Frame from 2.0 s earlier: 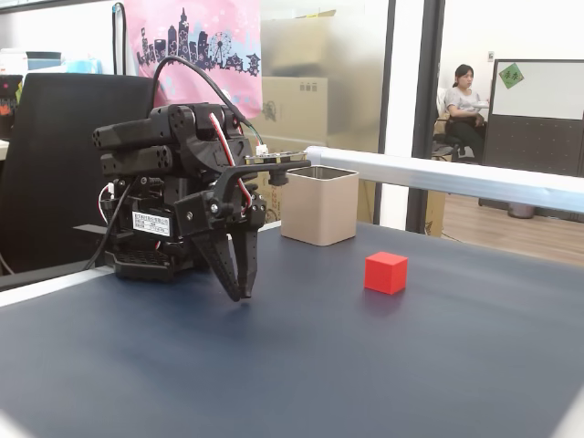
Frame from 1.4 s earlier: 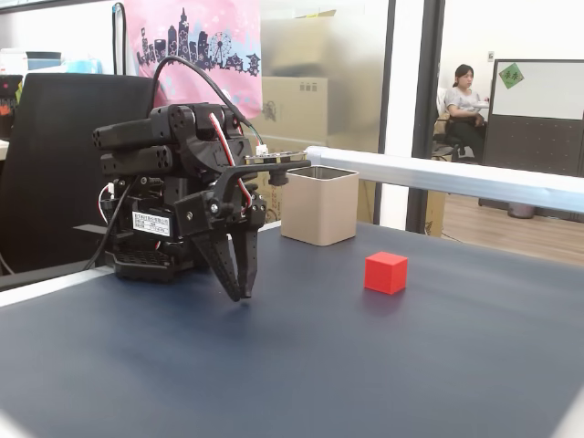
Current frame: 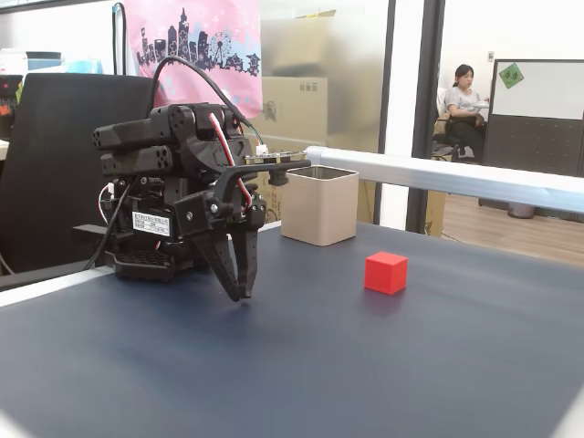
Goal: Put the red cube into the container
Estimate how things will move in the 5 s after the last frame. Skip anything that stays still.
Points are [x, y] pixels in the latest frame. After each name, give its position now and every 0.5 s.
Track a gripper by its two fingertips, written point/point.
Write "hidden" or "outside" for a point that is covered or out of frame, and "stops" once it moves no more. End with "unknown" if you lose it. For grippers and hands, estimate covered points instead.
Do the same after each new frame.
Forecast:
black robot gripper: [236, 300]/[246, 297] [236, 300]/[246, 297] [237, 300]/[248, 297] [267, 294]/[277, 291] [293, 263]/[308, 258] [316, 230]/[342, 222] [349, 235]/[384, 206] [361, 262]/[398, 225] [368, 272]/[406, 234] [371, 275]/[410, 238] [370, 277]/[402, 255]

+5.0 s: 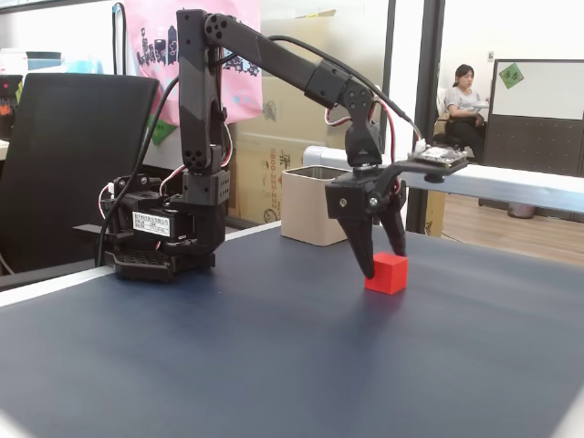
red cube: [386, 273] [383, 274] [386, 235] [363, 191] [337, 147] [315, 151] [319, 154] [319, 159] hidden hidden hidden
black robot gripper: [370, 277]/[401, 256] [370, 277]/[390, 259] [378, 237]/[388, 222] [361, 193]/[359, 180] [340, 147]/[326, 137] [319, 152]/[304, 141] [324, 156]/[308, 144] [325, 157]/[308, 144] [324, 156]/[302, 142] [324, 156]/[299, 142] [326, 154]/[306, 142]

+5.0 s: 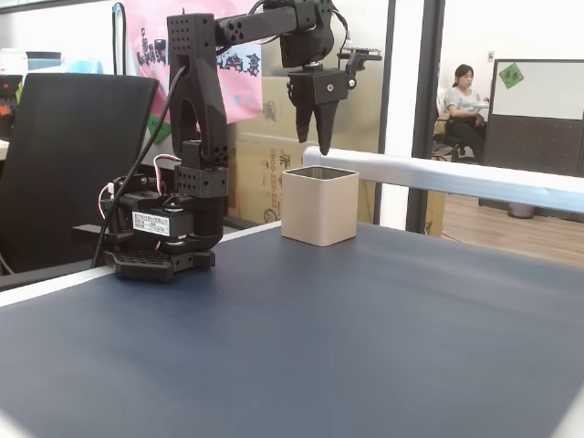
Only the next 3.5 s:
black robot gripper: [324, 155]/[302, 142] [362, 145]/[360, 140] [342, 183]/[350, 179] [284, 266]/[295, 263] [266, 293]/[277, 289] [235, 302]/[254, 299] stops

